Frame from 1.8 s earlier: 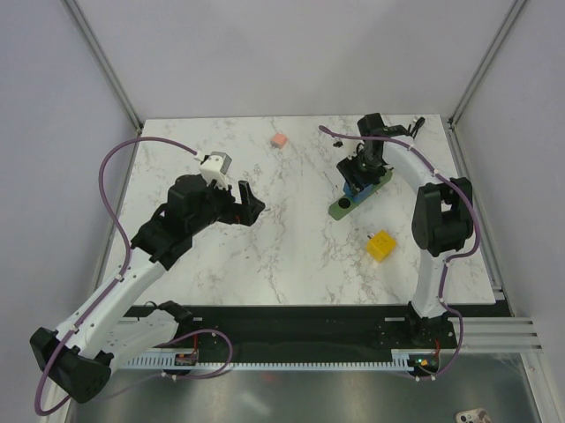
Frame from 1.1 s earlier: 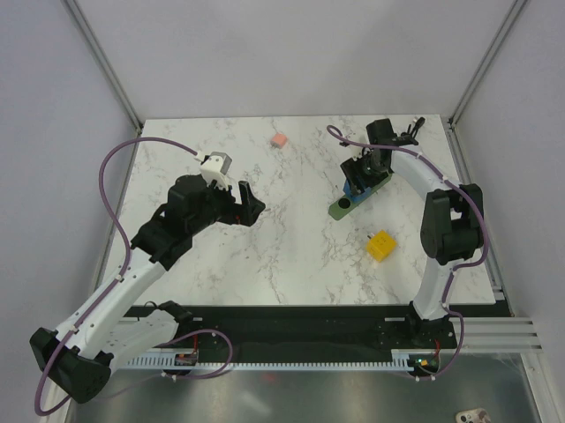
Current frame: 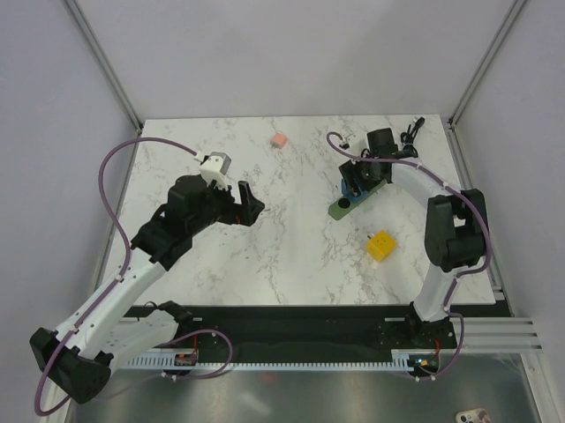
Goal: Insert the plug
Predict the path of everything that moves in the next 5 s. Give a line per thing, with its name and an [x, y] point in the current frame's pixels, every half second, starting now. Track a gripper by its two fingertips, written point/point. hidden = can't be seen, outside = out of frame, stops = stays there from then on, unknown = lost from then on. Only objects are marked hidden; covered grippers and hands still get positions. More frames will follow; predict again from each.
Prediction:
robot's left gripper: [235, 198]/[263, 204] [236, 198]/[263, 204] [235, 198]/[262, 204] [234, 199]/[261, 204] [233, 199]/[261, 204] [233, 198]/[261, 204] [233, 198]/[261, 204] [233, 199]/[261, 204] [232, 198]/[260, 203] [232, 199]/[260, 203] [242, 169]/[270, 168]
robot's right gripper: [349, 198]/[363, 188] [349, 198]/[363, 188] [349, 194]/[365, 185] [350, 196]/[367, 187] [353, 199]/[374, 188] [363, 173]/[368, 171] [360, 183]/[360, 183] [361, 181]/[361, 181] [361, 187]/[361, 187] [348, 181]/[368, 174] [339, 181]/[365, 175]

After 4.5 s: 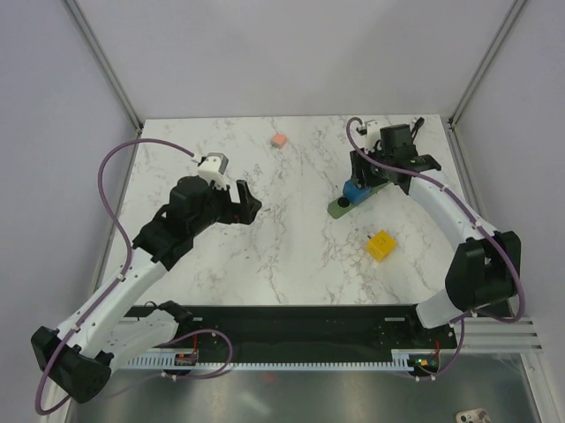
small pink plug: [279, 140] [279, 140] [279, 140] hidden [279, 140] hidden hidden hidden [279, 140] [284, 143] [302, 158]
robot's left gripper: [232, 199]/[260, 203] [241, 172]/[270, 172] [261, 134]/[286, 134] [261, 147]/[284, 152] [268, 141]/[286, 147] [276, 144]/[287, 148] [280, 152]/[285, 153] [256, 105]/[256, 105] [255, 132]/[255, 132] [275, 134]/[275, 134] [302, 154]/[302, 154]
robot's right gripper: [352, 182]/[367, 177] [338, 180]/[365, 175] [354, 186]/[378, 178] [344, 190]/[368, 180] [346, 190]/[370, 179] [351, 189]/[375, 177] [357, 190]/[381, 178] [356, 189]/[380, 178] [350, 185]/[375, 176] [346, 187]/[372, 178] [353, 182]/[382, 174]

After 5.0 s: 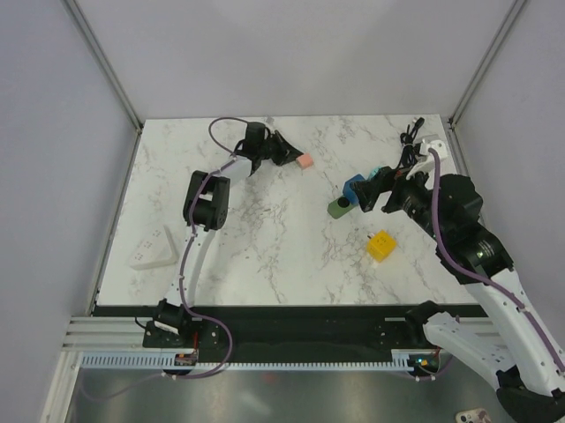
small pink plug: [305, 160] [312, 170] [319, 180] [323, 186] [316, 194] [301, 213] [297, 226] [297, 226] [297, 226] hidden hidden
robot's left gripper: [304, 156]/[304, 156] [313, 177]/[313, 177] [258, 165]/[264, 163] [241, 194]/[253, 194] [240, 195]/[253, 195] [246, 198]/[258, 199] [274, 221]/[287, 228] [282, 209]/[294, 221] [293, 218]/[302, 231] [295, 225]/[299, 230] [293, 201]/[299, 210]
robot's right gripper: [352, 182]/[382, 175] [340, 191]/[370, 185] [324, 170]/[338, 167] [322, 179]/[336, 176] [317, 183]/[327, 181] [299, 212]/[306, 210] [320, 189]/[344, 189] [347, 166]/[371, 169] [354, 163]/[378, 166] [354, 167]/[377, 171] [351, 174]/[364, 177]

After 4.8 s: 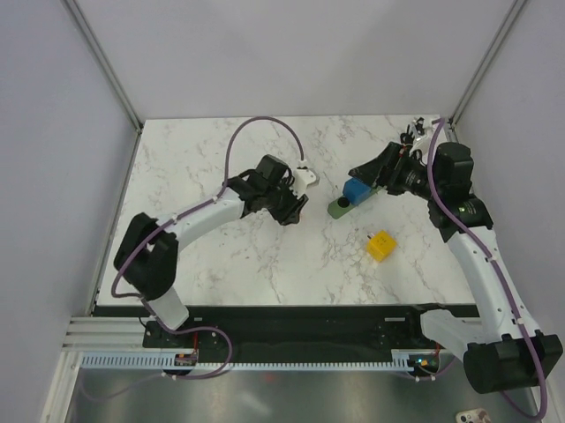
small pink plug: hidden [298, 200] [297, 205] [297, 206] [301, 198] [318, 187] [322, 194] [323, 197] stops
white triangular power strip: hidden [156, 250] [156, 250] [156, 250] [156, 250] [156, 250] [156, 250] [156, 250] [156, 250] [166, 251] [201, 252]
robot's left gripper: [292, 212]/[298, 220] [293, 195]/[300, 206] [293, 206]/[298, 217] [294, 205]/[299, 216] [287, 196]/[304, 220] [247, 175]/[273, 175] [145, 229]/[151, 204] [139, 262]/[136, 237] [128, 259]/[127, 238] [140, 261]/[142, 241] [181, 263]/[187, 243]
robot's right gripper: [352, 171]/[368, 176] [332, 186]/[337, 189] [304, 198]/[311, 201] [295, 209]/[299, 211] [295, 208]/[298, 208] [323, 187]/[327, 189] [326, 194]/[330, 196] stops

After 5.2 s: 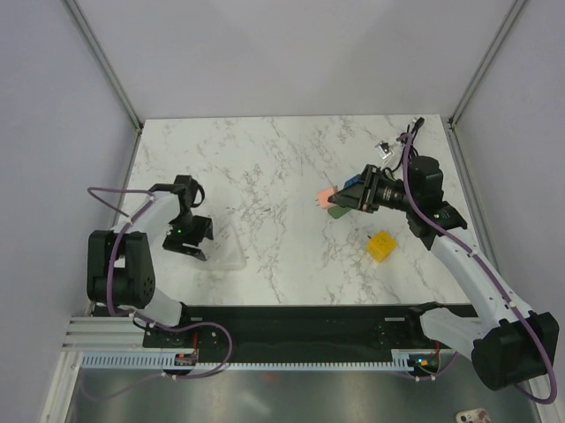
small pink plug: [328, 197] [307, 223] [288, 243] [285, 248] [283, 236] hidden hidden hidden hidden hidden hidden
white triangular power strip: [224, 251] [231, 250] [234, 251] [240, 253] [262, 256] stops
robot's left gripper: [202, 259]/[209, 240] [194, 227]/[206, 208] [197, 233]/[197, 233] [217, 255]/[217, 255] [245, 251]/[245, 251] [199, 222]/[212, 205] [202, 230]/[218, 211] stops
robot's right gripper: [330, 198]/[334, 199] [309, 221]/[314, 221] [287, 243]/[293, 241] [284, 251]/[291, 249] [286, 235]/[295, 233] [254, 237]/[263, 234] [249, 241]/[258, 237] [245, 244]/[253, 238] [251, 240]/[259, 235] stops

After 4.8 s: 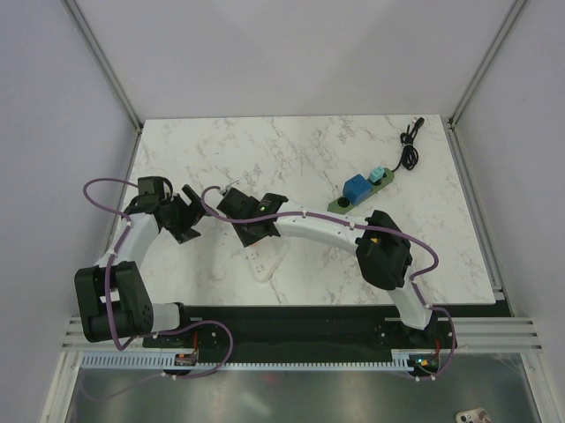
white triangular power strip: [262, 256] [263, 255] [264, 255] [265, 255] [271, 248] [284, 236] stops
yellow cube adapter: [381, 246] [381, 246] [381, 246] [381, 246] [381, 246] [381, 246] [381, 246] [381, 246] [380, 246] [364, 253] [357, 254]
robot's left gripper: [199, 233]/[216, 214] [198, 233]/[215, 214] [194, 234]/[210, 214] [193, 235]/[209, 216] [193, 234]/[209, 214] [208, 223]/[222, 207] [219, 221]/[231, 209] [221, 218]/[232, 207] [221, 219]/[232, 208] [221, 219]/[232, 208] [231, 215]/[245, 211]
robot's right gripper: [248, 238]/[256, 234] [248, 238]/[257, 233] [248, 239]/[257, 234] [249, 240]/[258, 236] [256, 232]/[264, 228] [261, 219]/[281, 209] [281, 214]/[310, 206] [370, 216]/[399, 229] [371, 222]/[400, 232] [343, 251]/[368, 261] [335, 248]/[363, 252]

